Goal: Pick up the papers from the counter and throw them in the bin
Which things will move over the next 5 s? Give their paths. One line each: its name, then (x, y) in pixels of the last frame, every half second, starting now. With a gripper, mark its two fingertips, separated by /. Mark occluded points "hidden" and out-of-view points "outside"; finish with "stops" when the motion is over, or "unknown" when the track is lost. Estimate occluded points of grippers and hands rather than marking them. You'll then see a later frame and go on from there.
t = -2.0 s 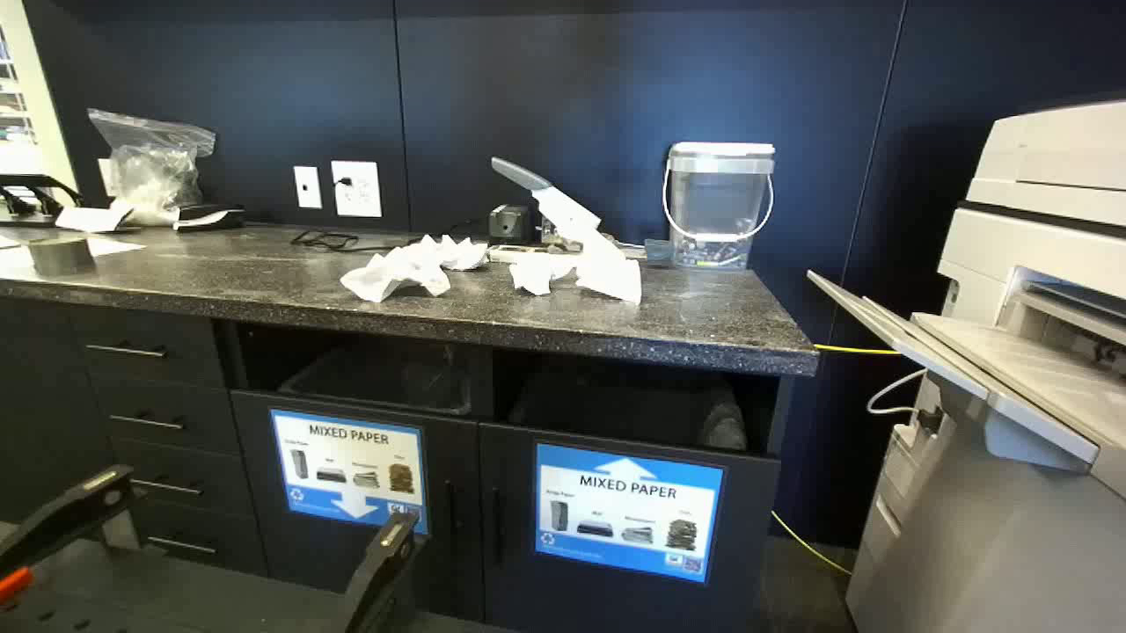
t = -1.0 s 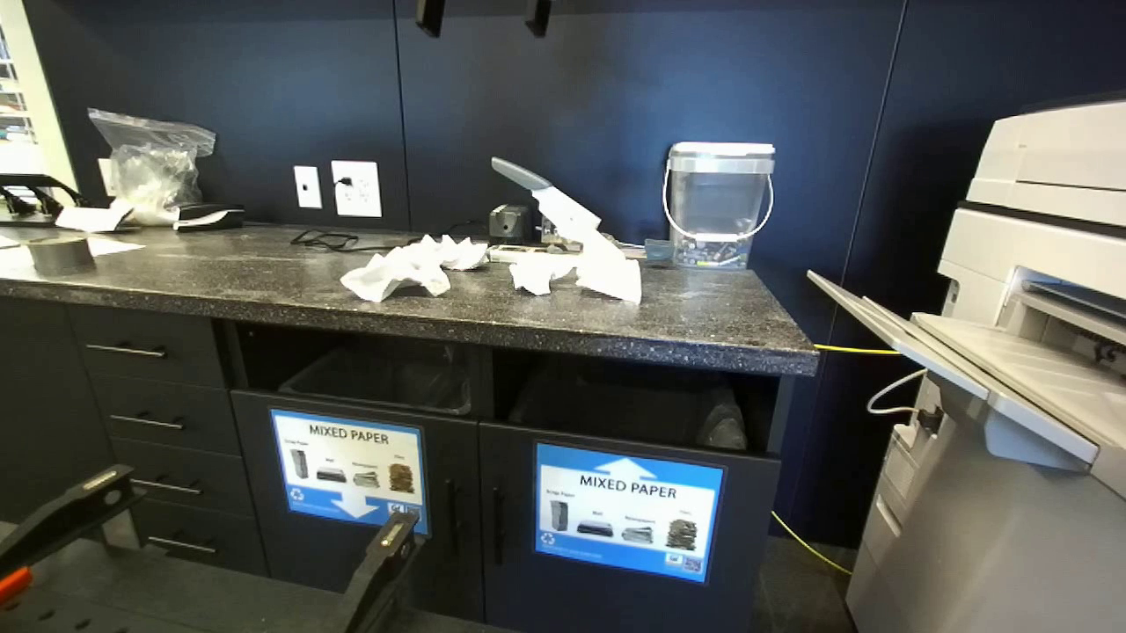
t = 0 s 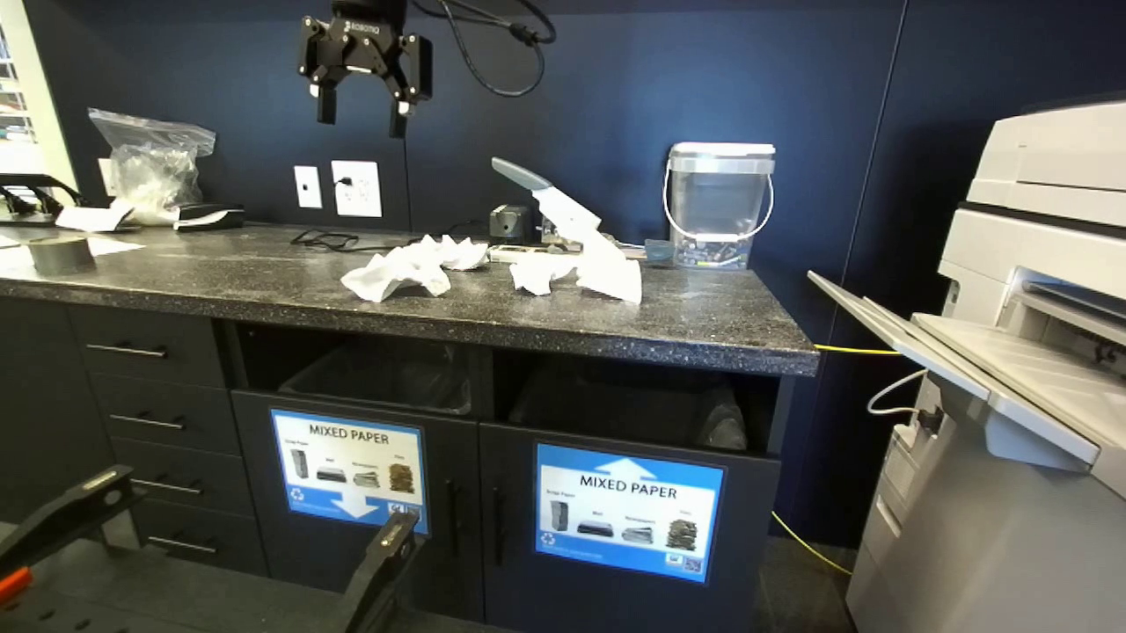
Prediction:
gripper: (399, 137)/(333, 125) (386, 177)/(333, 168) (413, 221)/(369, 211) (433, 252)/(392, 241) (436, 270)/(397, 260) (437, 272)/(399, 262) (458, 249)/(418, 245) (433, 230)/(397, 227) (418, 233)/(400, 230) (396, 254)/(400, 251) (383, 286)/(393, 280)

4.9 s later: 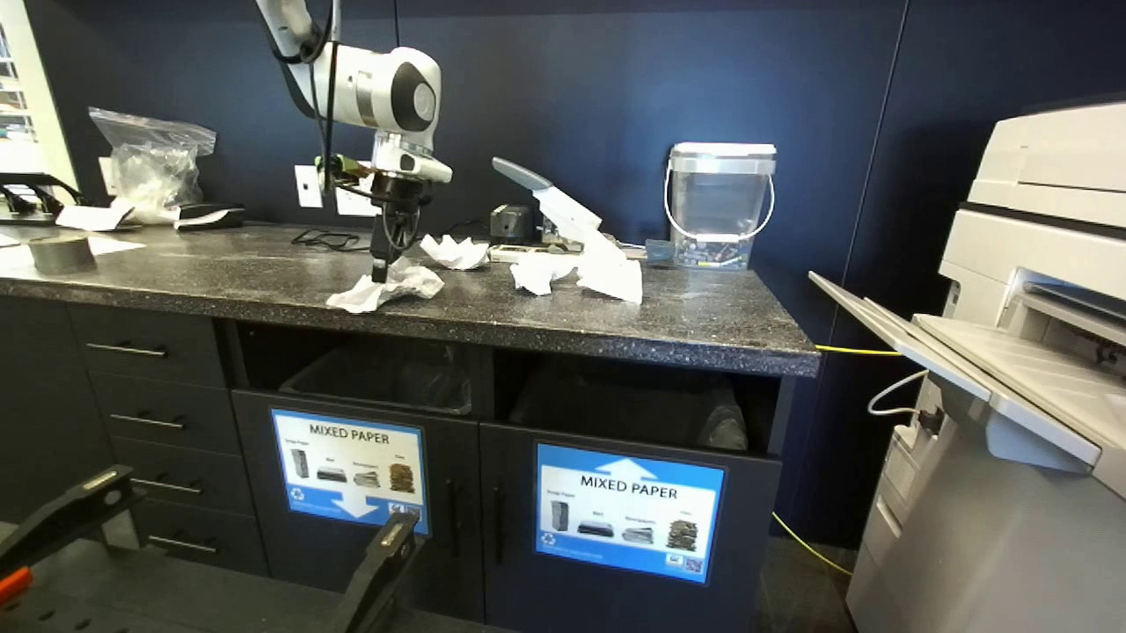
large crumpled white paper: (385, 287) (388, 288) (401, 287) (422, 295) (454, 305) (474, 324) (483, 356) (497, 391) (521, 419) (543, 436) (556, 429)
gripper: (383, 282)/(393, 276) (391, 297)/(399, 291) (405, 298)/(406, 296) (425, 302)/(423, 302) (464, 313)/(458, 312) (486, 321)/(478, 320) (495, 342)/(487, 341) (498, 395)/(488, 393) (524, 432)/(517, 430) (545, 421)/(537, 419) (556, 415)/(548, 413)

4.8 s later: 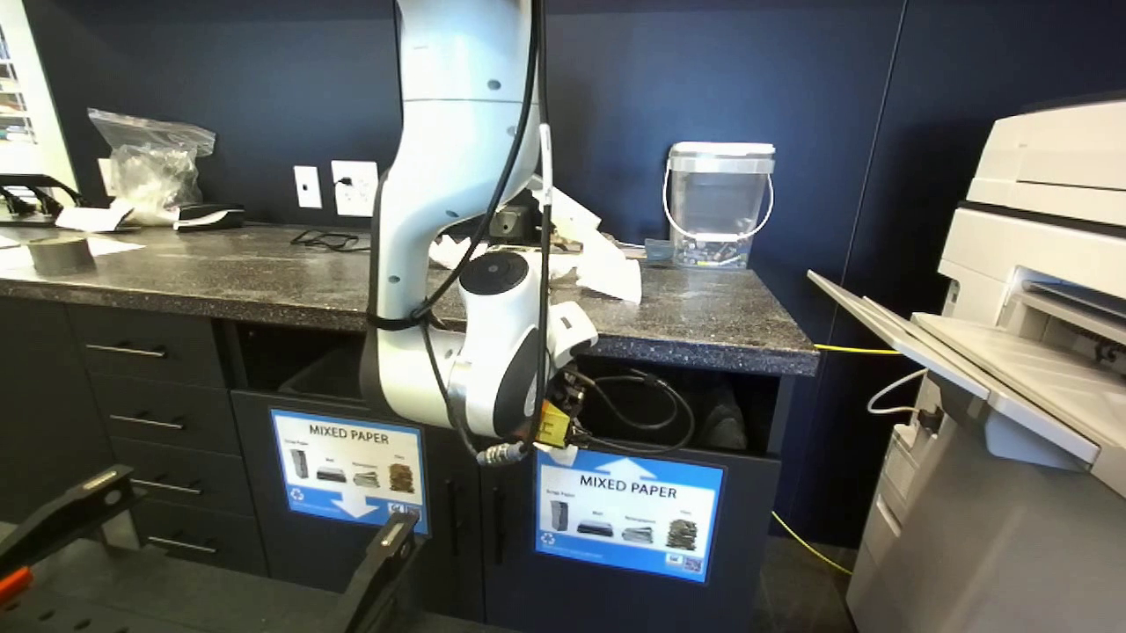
large crumpled white paper: (554, 433) (559, 423) (566, 421) (572, 420) (575, 418) (585, 413) hidden hidden hidden hidden hidden
gripper: (554, 413)/(547, 412) (555, 414)/(548, 413) (560, 414)/(554, 413) (570, 408)/(563, 407) (574, 412)/(561, 409) (587, 414)/(547, 406) (598, 413)/(550, 406) (607, 391)/(558, 388) (606, 401)/(556, 398) (601, 425)/(548, 422) (600, 398)/(542, 398)

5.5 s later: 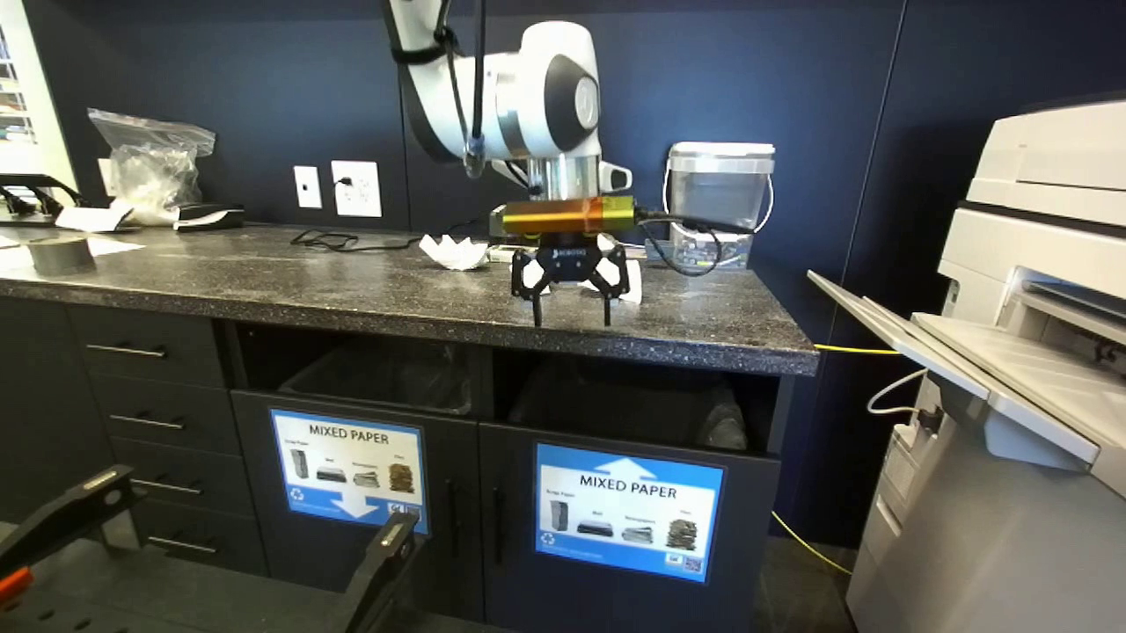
small crumpled white paper: (542, 273) (542, 273) (542, 273) (542, 273) (542, 273) (542, 272) (539, 270) (535, 269) (526, 267) (519, 270) (511, 272)
gripper: (606, 323)/(543, 326) (575, 239)/(515, 237) (551, 232)/(497, 229) (548, 251)/(497, 246) (552, 265)/(505, 258) (553, 277)/(509, 269) (548, 287)/(517, 280) (535, 285)/(526, 283) (523, 281)/(518, 281) (512, 272)/(506, 272) (506, 286)/(500, 286)

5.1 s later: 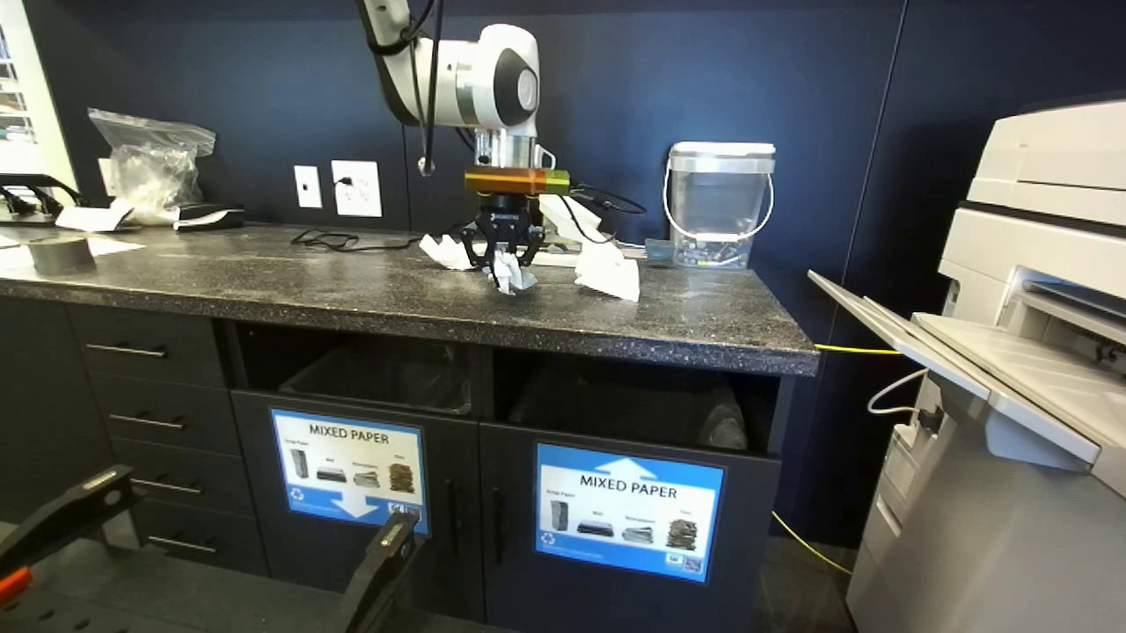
small crumpled white paper: (510, 273) (515, 287) (519, 301) (522, 321) (518, 364) (519, 413) (526, 433) hidden hidden hidden hidden
gripper: (506, 288)/(501, 288) (515, 304)/(508, 304) (518, 322)/(511, 322) (516, 339)/(509, 339) (511, 380)/(503, 380) (509, 430)/(502, 429) (527, 430)/(520, 430) (550, 410)/(544, 410) (559, 413)/(554, 413) stops

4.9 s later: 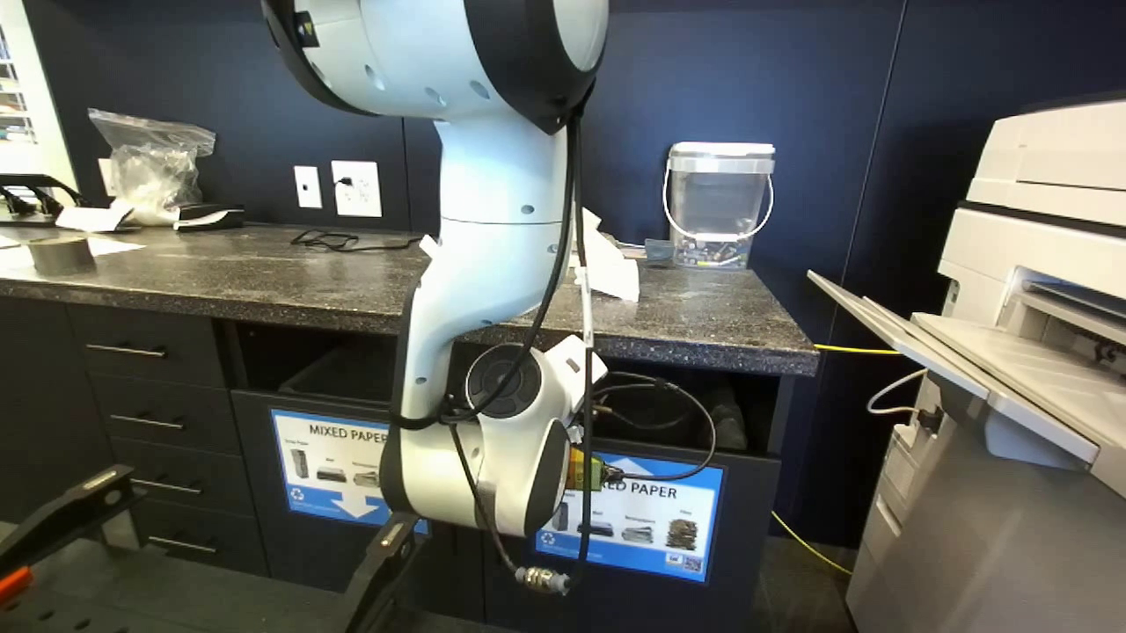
gripper: (565, 414)/(559, 414) (568, 413)/(562, 412) (580, 380)/(575, 380) (576, 379)/(571, 379) (577, 402)/(572, 401) (578, 409)/(573, 408) (589, 412)/(561, 406) (601, 409)/(552, 400) (604, 402)/(552, 392) (605, 394)/(550, 385) (621, 367)/(560, 365)

